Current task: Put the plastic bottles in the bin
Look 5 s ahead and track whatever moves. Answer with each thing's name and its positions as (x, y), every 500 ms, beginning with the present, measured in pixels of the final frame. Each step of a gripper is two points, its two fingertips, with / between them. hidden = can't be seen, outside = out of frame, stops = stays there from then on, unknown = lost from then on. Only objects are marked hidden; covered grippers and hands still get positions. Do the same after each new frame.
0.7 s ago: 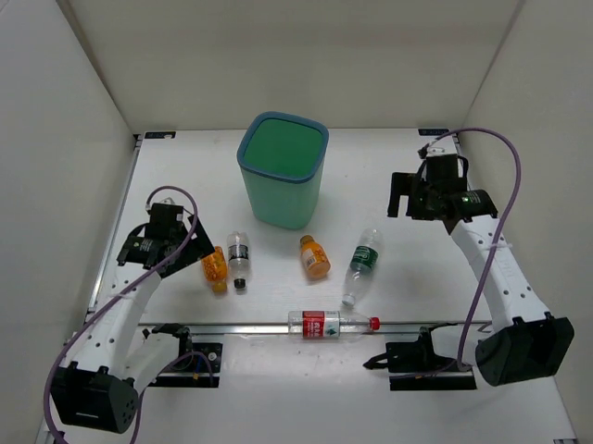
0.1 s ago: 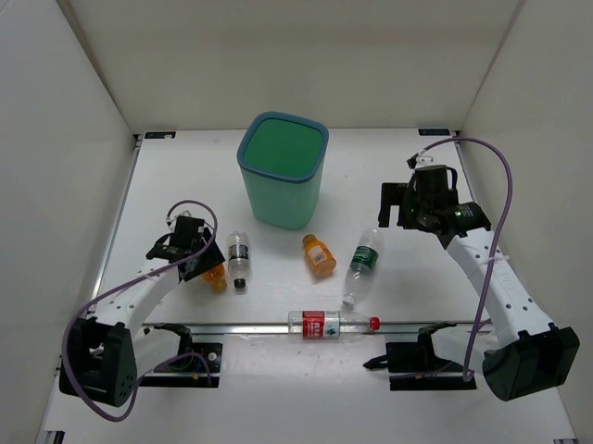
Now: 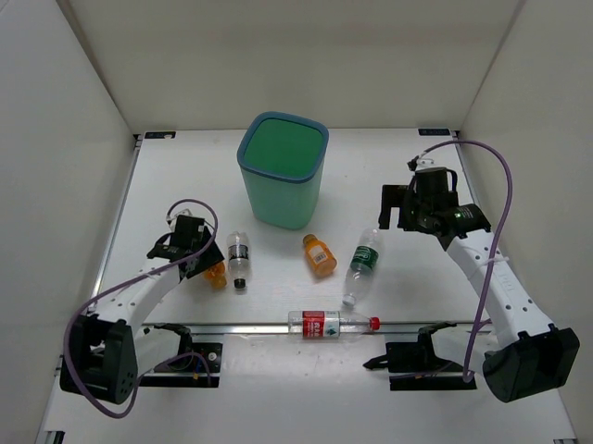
orange bottle: (212, 266) (238, 169) (260, 120) (277, 153) (290, 178) hidden hidden hidden (292, 175) stops
clear bottle with black label: (239, 259) (239, 259) (239, 259) (239, 259) (239, 259) (239, 259) (239, 259) (239, 259) (237, 248) (232, 167) (258, 146)
clear bottle with green label: (361, 266) (361, 266) (361, 266) (360, 266) (362, 253) (354, 188) (294, 115) (280, 166) stops
robot's left gripper: (201, 268)/(219, 258) (198, 184)/(220, 176) (262, 110)/(284, 106) (259, 117)/(293, 115) (194, 216)/(225, 207) (198, 258)/(228, 250) (210, 257)/(239, 250) (215, 254)/(243, 247) (229, 256)/(246, 252) (218, 159)/(238, 155) (260, 134)/(284, 134)
robot's right gripper: (382, 219)/(418, 220) (379, 234)/(414, 237) (370, 237)/(404, 242) (360, 247)/(393, 254) (353, 256)/(379, 262) (364, 168)/(383, 171) (279, 105)/(297, 97) (273, 116)/(308, 99) (362, 181)/(399, 178) (356, 226)/(389, 224) (345, 229)/(377, 226)

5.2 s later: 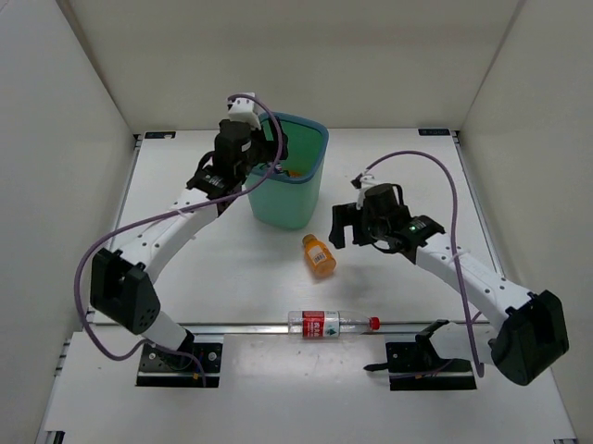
orange bottle with white label: (319, 256) (318, 255) (302, 237) (272, 122) (275, 165) hidden hidden hidden hidden hidden hidden
clear bottle with red label and cap: (333, 324) (333, 324) (333, 324) (333, 324) (333, 324) (333, 324) (333, 324) (338, 312) (276, 141) (266, 123) (268, 153)
green bin with blue rim: (283, 170) (283, 170) (272, 168) (267, 168) stops
robot's left gripper: (254, 137)/(286, 137) (193, 188)/(226, 182) (196, 264)/(223, 253) (204, 265)/(231, 255) (221, 262)/(249, 264) (292, 272)/(307, 297) (320, 307)/(324, 335) (322, 310)/(326, 324) (278, 147)/(300, 160) (252, 127)/(278, 128) (248, 145)/(281, 145)
robot's right gripper: (330, 237)/(361, 230) (304, 256)/(331, 243) (296, 251)/(313, 239) (263, 126)/(284, 109) (262, 154)/(291, 135) (337, 161)/(373, 152) (407, 192)/(444, 196) (413, 204)/(451, 209) (413, 206)/(450, 213) (406, 213)/(441, 220) (405, 214)/(439, 221)

